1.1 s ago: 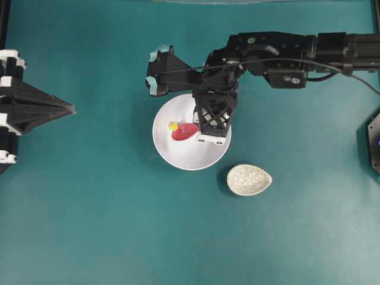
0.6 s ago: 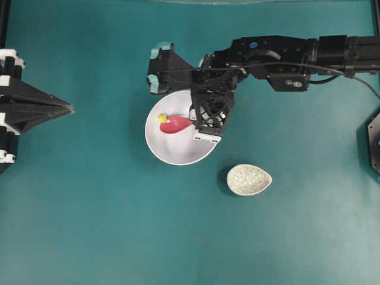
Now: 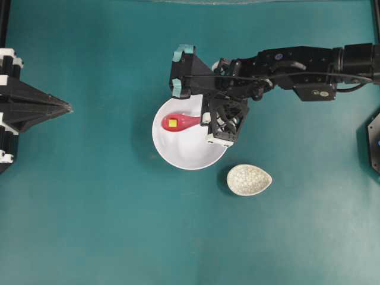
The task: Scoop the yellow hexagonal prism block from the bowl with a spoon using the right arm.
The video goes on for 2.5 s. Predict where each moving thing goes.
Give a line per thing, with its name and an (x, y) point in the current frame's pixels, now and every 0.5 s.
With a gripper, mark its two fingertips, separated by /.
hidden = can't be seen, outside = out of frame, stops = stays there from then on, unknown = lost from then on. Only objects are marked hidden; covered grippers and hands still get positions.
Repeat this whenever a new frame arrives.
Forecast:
red spoon: (186, 122) (195, 121) (199, 122) (201, 119) (203, 116) (205, 114)
yellow hexagonal block: (173, 123) (182, 122) (186, 122) (187, 119) (189, 117) (191, 115)
robot's right gripper: (201, 127)/(203, 108) (212, 127)/(214, 107) (218, 131)/(220, 111) (214, 124)/(216, 102) (220, 122)/(221, 99) (230, 123)/(231, 99)

